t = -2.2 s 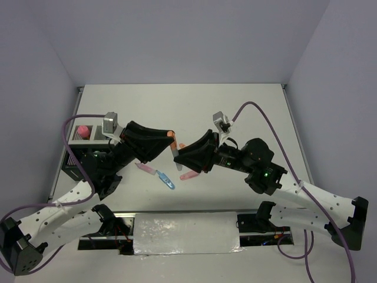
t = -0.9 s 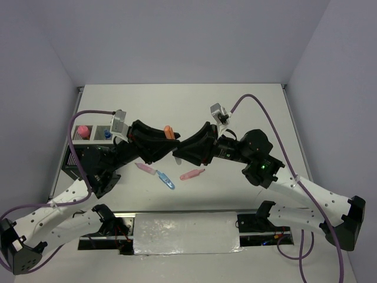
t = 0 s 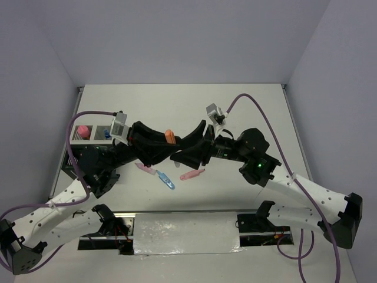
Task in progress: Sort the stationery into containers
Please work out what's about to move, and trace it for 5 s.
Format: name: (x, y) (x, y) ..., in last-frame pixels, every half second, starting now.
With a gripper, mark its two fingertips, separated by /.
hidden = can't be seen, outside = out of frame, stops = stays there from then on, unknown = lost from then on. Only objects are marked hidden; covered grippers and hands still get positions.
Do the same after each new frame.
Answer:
orange-capped highlighter: (173, 148) (174, 145) (174, 146) (174, 150) (171, 148) (162, 147) (145, 153) (121, 141) (118, 133) hidden hidden
robot's left gripper: (180, 139)/(180, 146) (180, 135)/(181, 141) (171, 122)/(177, 140) (174, 125)/(178, 138) (177, 131)/(178, 137) (168, 126)/(170, 131) (144, 125)/(151, 126) (83, 134)/(89, 129) (76, 135)/(80, 129) (74, 144)/(77, 138) (72, 153)/(80, 134)
robot's right gripper: (170, 155)/(171, 145) (165, 155)/(166, 150) (166, 157)/(166, 152) (166, 161)/(166, 156) (165, 159)/(166, 154) (156, 157)/(156, 152) (171, 147)/(173, 134) (187, 156)/(190, 143) (196, 166)/(199, 151) (200, 171)/(202, 155) (201, 172)/(203, 156)

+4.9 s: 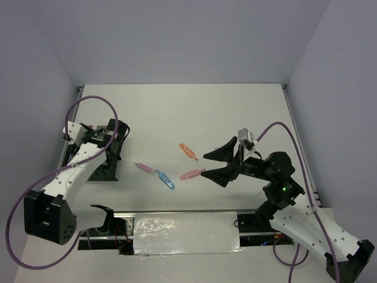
purple highlighter body: (145, 169) (145, 169) (145, 169) (145, 169) (145, 169) (145, 169) hidden (145, 169) hidden (148, 146) (149, 154)
robot's left gripper: (72, 151)/(79, 136) (79, 144)/(92, 125) (115, 119)/(137, 116) (115, 145)/(136, 145) (97, 146)/(119, 141) (132, 159)/(151, 152) (138, 171)/(153, 161) (140, 173)/(149, 166) (141, 173)/(146, 170) (147, 149)/(152, 149) (144, 158)/(150, 160)
robot's right gripper: (200, 172)/(203, 156) (194, 164)/(200, 151) (185, 155)/(200, 149) (177, 164)/(192, 159) (153, 178)/(163, 168) (191, 151)/(206, 147) (204, 157)/(218, 152) (204, 161)/(218, 156) (203, 161)/(218, 156) (210, 148)/(225, 147) (214, 151)/(224, 149)

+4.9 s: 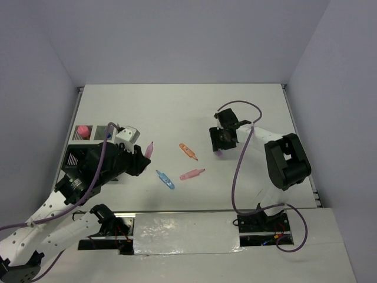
purple highlighter body: (148, 153) (160, 156) (175, 161) (187, 165) (198, 169) (197, 167) (195, 165) (196, 163) (196, 160) (196, 159) (193, 164)
purple highlighter cap: (219, 152) (215, 146) (211, 138) (211, 143) (211, 149) (206, 149) (201, 149) (200, 149) (201, 146) (200, 147) (195, 155)
robot's left gripper: (145, 158)/(150, 160) (147, 159)/(152, 161) (176, 161)/(179, 165) (197, 170)/(195, 176) (198, 169)/(197, 175) (197, 168)/(197, 174) (195, 167)/(195, 172) (194, 163)/(195, 169) (194, 158)/(195, 165) (195, 154)/(197, 160) (198, 159)/(200, 175)
robot's right gripper: (214, 151)/(224, 149) (216, 150)/(220, 149) (207, 129)/(210, 128) (211, 146)/(211, 141) (210, 145)/(209, 141) (205, 144)/(205, 139) (200, 146)/(200, 142) (198, 149)/(198, 145) (194, 159)/(194, 147) (189, 152)/(190, 148) (185, 166)/(185, 160)

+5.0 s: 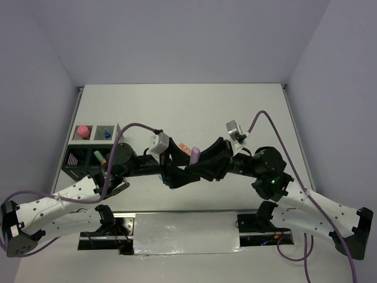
purple highlighter body: (193, 165) (190, 168) (188, 165) (188, 156) (186, 162) (187, 176) (184, 175) (180, 172) (173, 171) (173, 171) (172, 163)
purple highlighter cap: (195, 155) (192, 161) (190, 154) (190, 145) (187, 152) hidden (257, 189) hidden hidden hidden (252, 107)
robot's left gripper: (199, 161)/(200, 176) (198, 179)/(196, 186) (196, 170)/(195, 176) (194, 159)/(196, 165) (194, 167)/(195, 176) (193, 170)/(193, 178) (188, 169)/(188, 169) (185, 162)/(185, 163) (176, 164)/(176, 164) (177, 169)/(178, 170) (172, 152)/(172, 153)
robot's right gripper: (185, 167)/(184, 161) (183, 176)/(181, 170) (186, 176)/(184, 156) (181, 152)/(182, 151) (180, 165)/(180, 162) (181, 177)/(180, 161) (184, 161)/(186, 153) (210, 127)/(222, 126) (240, 111)/(252, 117) (229, 108)/(239, 112) (194, 155)/(193, 141)

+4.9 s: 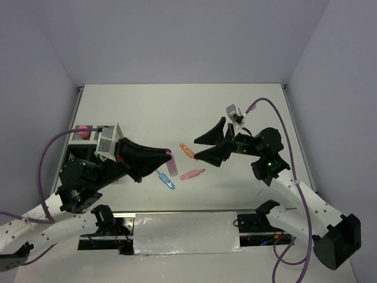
purple highlighter body: (171, 163) (176, 162) (179, 158) (180, 155) (180, 155) (179, 157) (177, 156) (176, 155) (178, 152) stops
robot's left gripper: (172, 153)/(172, 154) (176, 152)/(176, 152) (182, 148)/(182, 148) (183, 145)/(184, 149) (182, 146)/(184, 149) (181, 146)/(182, 150) (179, 147)/(181, 151) (178, 143)/(181, 151) (180, 145)/(182, 150) (183, 149)/(185, 152) (185, 151)/(187, 155)
robot's right gripper: (194, 153)/(194, 140) (189, 169)/(184, 156) (179, 160)/(178, 160) (178, 156)/(178, 154) (177, 156)/(177, 154) (177, 160)/(176, 152) (175, 165)/(174, 156) (175, 164)/(175, 163) (177, 162)/(177, 160) stops

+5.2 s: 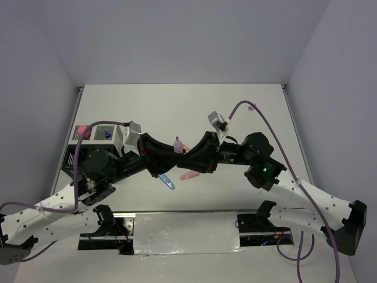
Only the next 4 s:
purple highlighter body: (178, 152) (170, 151) (165, 158) (166, 166) (167, 167) (166, 167) (164, 167) (163, 167) (153, 166)
purple highlighter cap: (252, 107) (252, 107) (252, 107) (252, 107) (252, 107) (252, 107) (253, 107) (251, 121) (224, 156)
robot's left gripper: (185, 151)/(186, 155) (176, 150)/(177, 154) (167, 157)/(170, 160) (169, 168)/(172, 171) (169, 168)/(171, 171) (168, 168)/(170, 171) (166, 168)/(169, 172) (166, 168)/(169, 171) (157, 164)/(160, 168)
robot's right gripper: (177, 162)/(177, 160) (187, 156)/(192, 146) (240, 101)/(253, 110) (248, 89)/(259, 97) (251, 99)/(260, 106) (248, 106)/(255, 111) (252, 109)/(254, 111) (249, 123)/(252, 125) (222, 158)/(226, 160)

